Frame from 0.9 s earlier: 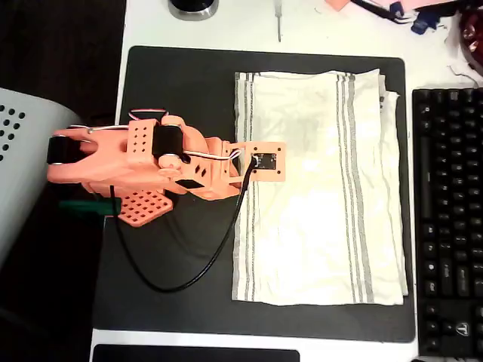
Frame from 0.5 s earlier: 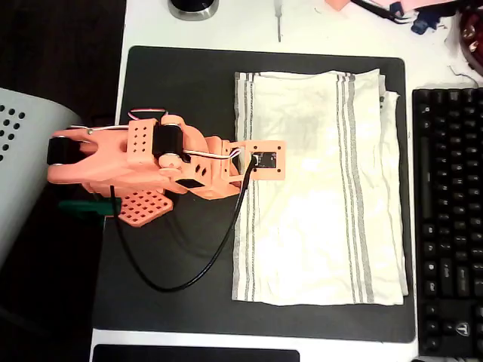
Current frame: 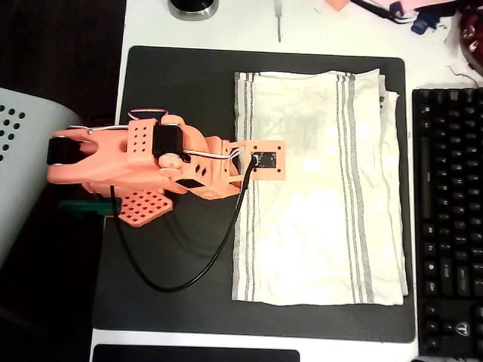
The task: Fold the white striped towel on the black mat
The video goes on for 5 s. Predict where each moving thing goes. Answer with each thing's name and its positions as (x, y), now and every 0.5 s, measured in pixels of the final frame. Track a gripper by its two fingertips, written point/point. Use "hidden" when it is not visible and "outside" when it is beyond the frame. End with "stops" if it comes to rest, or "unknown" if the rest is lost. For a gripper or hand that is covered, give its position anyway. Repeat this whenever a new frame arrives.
white striped towel: (318, 188) (318, 188) (318, 188) (318, 188) (318, 188) (318, 188) (318, 188) (316, 169) (314, 158) (316, 192) (317, 206)
orange robot gripper: (239, 185)/(243, 185) (239, 185)/(243, 185) (239, 186)/(243, 186) (244, 162)/(249, 160) (283, 92)/(297, 79) (303, 82)/(318, 67) (309, 85)/(316, 79) (309, 67)/(314, 64) (308, 74)/(313, 71) (305, 198)/(310, 198) (291, 246)/(305, 247)

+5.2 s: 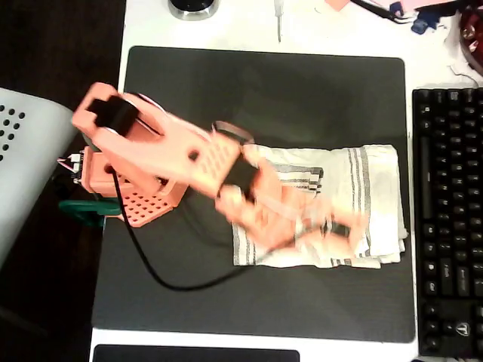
white striped towel: (317, 206) (317, 206) (317, 206) (316, 206) (314, 206) (314, 206) (314, 206) (319, 205) (329, 203) stops
orange robot gripper: (282, 245)/(303, 246) (287, 176)/(302, 175) (309, 184)/(315, 184) (251, 221)/(256, 222) (223, 247)/(232, 248) (252, 180)/(259, 180) (303, 175)/(308, 174) (318, 174)/(323, 174) (306, 172)/(311, 172) (273, 178)/(277, 178) (234, 186)/(239, 186)

